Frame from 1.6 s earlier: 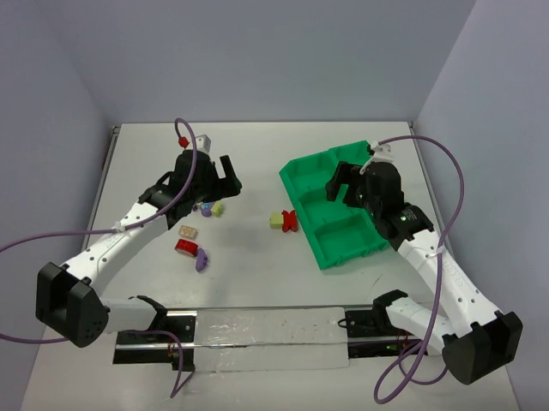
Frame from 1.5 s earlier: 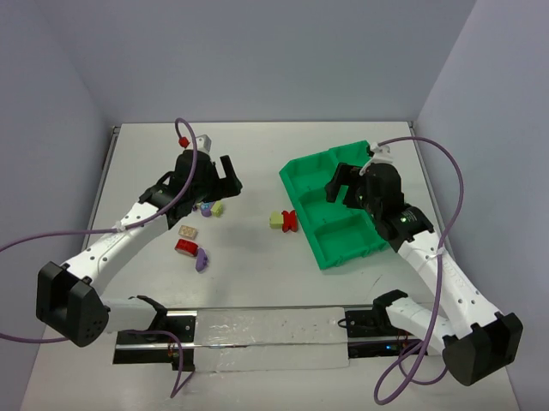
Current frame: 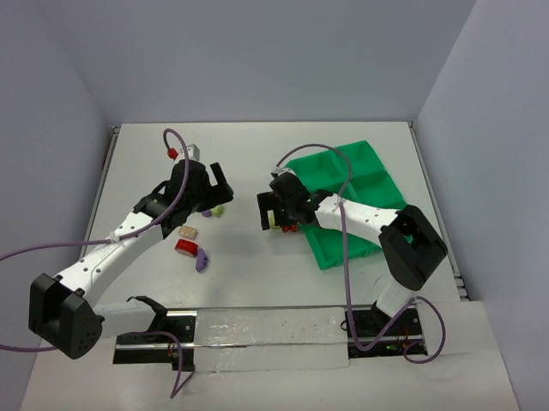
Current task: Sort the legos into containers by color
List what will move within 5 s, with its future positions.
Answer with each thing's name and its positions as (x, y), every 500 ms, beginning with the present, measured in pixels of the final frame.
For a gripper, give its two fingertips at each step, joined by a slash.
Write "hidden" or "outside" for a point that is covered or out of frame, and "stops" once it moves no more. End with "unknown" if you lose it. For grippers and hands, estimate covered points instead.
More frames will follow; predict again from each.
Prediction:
red curved lego: (293, 221) (293, 221) (293, 221) (293, 221) (293, 221) hidden hidden (264, 227) (261, 228) (260, 227) hidden
robot's left gripper: (205, 200)/(231, 191) (196, 198)/(223, 187) (183, 195)/(209, 181) (177, 194)/(203, 179) (187, 204)/(213, 190) (187, 206)/(213, 192) (164, 204)/(191, 187) (165, 206)/(192, 189) (166, 207)/(193, 190) (171, 210)/(198, 194) (176, 209)/(203, 194)
robot's right gripper: (263, 224)/(289, 219) (259, 224)/(285, 219) (236, 238)/(261, 230) (267, 217)/(294, 212) (269, 223)/(296, 220) (253, 236)/(279, 229) (242, 233)/(265, 220) (261, 234)/(284, 220) (258, 235)/(281, 223) (256, 229)/(280, 220) (258, 229)/(276, 222)

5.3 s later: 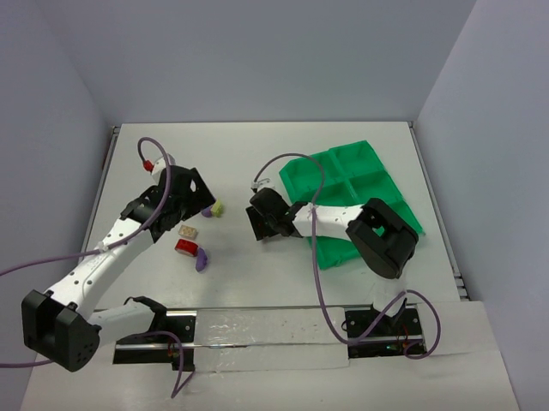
red curved lego: hidden (262, 222) (262, 222) (262, 223) (264, 223) (277, 216) (291, 209) hidden hidden (321, 173) hidden
red curved lego: hidden (255, 218) (255, 218) (255, 218) (252, 218) (240, 209) (228, 201) (223, 200) (221, 200) (224, 199) (232, 195)
lime sloped lego: hidden (251, 205) (251, 206) (250, 207) (249, 206) (234, 198) (220, 190) (214, 189) (213, 190) (215, 189) (222, 184)
small lime lego: hidden (253, 212) (253, 212) (252, 212) hidden hidden (220, 193) (219, 194) (217, 194) (219, 193) (226, 189)
robot's left gripper: (185, 211)/(210, 196) (212, 204)/(232, 191) (234, 212)/(248, 199) (245, 219)/(256, 208) (255, 220)/(259, 216) (237, 209)/(240, 204) (223, 201)/(227, 196) (219, 202)/(224, 197) (218, 203)/(222, 198) (219, 204)/(224, 199) (234, 205)/(238, 201)
robot's right gripper: (259, 231)/(276, 224) (251, 227)/(267, 216) (251, 229)/(266, 216) (251, 229)/(266, 217) (251, 230)/(265, 217) (250, 228)/(266, 216) (271, 222)/(288, 213) (312, 175)/(332, 176) (306, 159)/(329, 161) (304, 162)/(327, 162) (274, 193)/(292, 182)

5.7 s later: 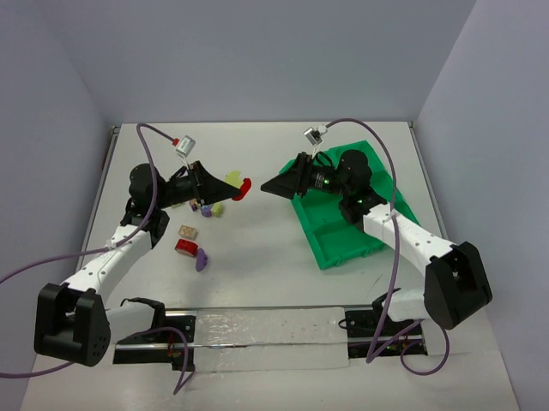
red curved lego: (243, 189) (242, 190) (241, 193) (239, 196) (239, 198) (240, 199) (240, 199) (240, 200) (253, 203) (281, 183) (313, 167)
robot's left gripper: (240, 191)/(241, 190) (239, 190)/(240, 190) (239, 194)/(239, 194) (238, 197)/(238, 197) (237, 198)/(238, 199) (232, 198)/(237, 201) (230, 193)/(234, 197) (231, 192)/(232, 194) (226, 189)/(227, 190) (224, 186)/(226, 186) (221, 175)/(224, 173)
robot's right gripper: (262, 186)/(267, 182) (250, 193)/(252, 190) (244, 192)/(245, 191) (241, 193)/(241, 191) (240, 194)/(241, 193) (241, 194)/(241, 193) (242, 196)/(242, 195) (242, 197)/(242, 195) (256, 199)/(257, 198) (282, 178)/(288, 179) (312, 168)/(322, 169)

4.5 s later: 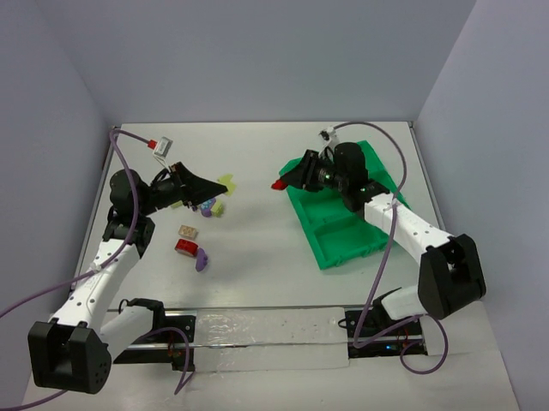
red curved lego: (281, 183) (313, 167) (321, 173) stops
lime sloped lego: (224, 182) (222, 173) (228, 172) (239, 171) (251, 171) stops
small lime lego: (229, 188) (227, 179) (231, 178) (242, 176) (254, 176) stops
robot's left gripper: (224, 186)/(226, 186) (221, 175)/(224, 173) (226, 177)/(230, 173) (236, 175)/(241, 171) (250, 174)/(254, 171) (252, 174)/(253, 173) (252, 173)/(252, 171) (251, 173)/(252, 172) stops
robot's right gripper: (282, 178)/(289, 179) (313, 168)/(322, 169) (314, 154)/(323, 156) (307, 158)/(330, 160) (285, 156)/(305, 156) (260, 180)/(270, 178) (260, 180)/(263, 180) (258, 177)/(260, 177) (256, 175)/(257, 176) stops

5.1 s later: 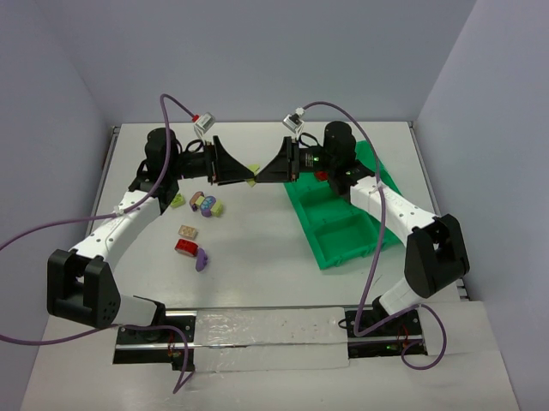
lime sloped lego: (251, 172) (251, 175) (249, 175) (247, 172) (284, 181) (312, 189) (323, 198) (333, 203) stops
small lime lego: (256, 177) (256, 180) (258, 185) (276, 194) (333, 188) (339, 207) (332, 213) (327, 213) stops
robot's left gripper: (249, 177)/(254, 173) (249, 174)/(251, 173) (248, 175)/(249, 174) (240, 171)/(243, 168) (283, 182)/(288, 179) (307, 188)/(313, 185) (321, 197)/(327, 195) (319, 198)/(336, 194) (222, 183)/(240, 177) (165, 212)/(188, 197) (165, 206)/(186, 192)
robot's right gripper: (254, 179)/(256, 179) (255, 181)/(257, 182) (257, 184)/(259, 184) (274, 189)/(279, 191) (333, 182)/(342, 185) (328, 185)/(350, 192) (350, 170)/(372, 182) (352, 173)/(374, 185) (343, 176)/(366, 185) (337, 176)/(359, 184) (334, 177)/(356, 184)

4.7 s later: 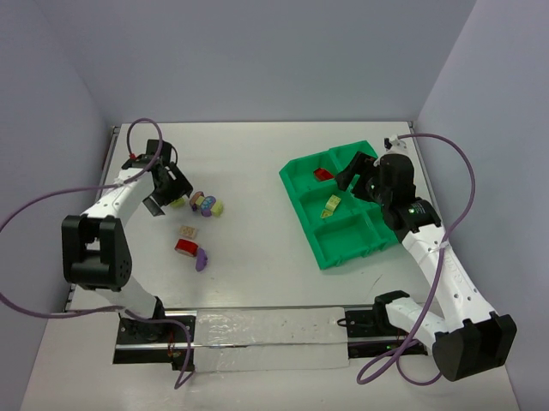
lime square lego brick: (177, 200) (177, 200) (177, 200) (245, 195) (303, 190) (322, 195) (324, 206) stops
robot's left gripper: (164, 212)/(187, 197) (167, 204)/(188, 192) (171, 205)/(183, 199) (224, 168)/(239, 165) (294, 195)/(308, 195) (313, 190)/(335, 191) (292, 188)/(317, 189) (204, 208)/(230, 202) (206, 221)/(226, 208) (208, 216)/(226, 198) (212, 212)/(227, 194)
robot's right gripper: (337, 176)/(359, 184) (334, 177)/(355, 184) (334, 177)/(355, 184) (338, 175)/(360, 183) (359, 168)/(382, 178) (358, 168)/(381, 178) (358, 168)/(381, 178) (353, 170)/(375, 179) (350, 171)/(372, 180) (347, 171)/(369, 180) (345, 171)/(367, 179)

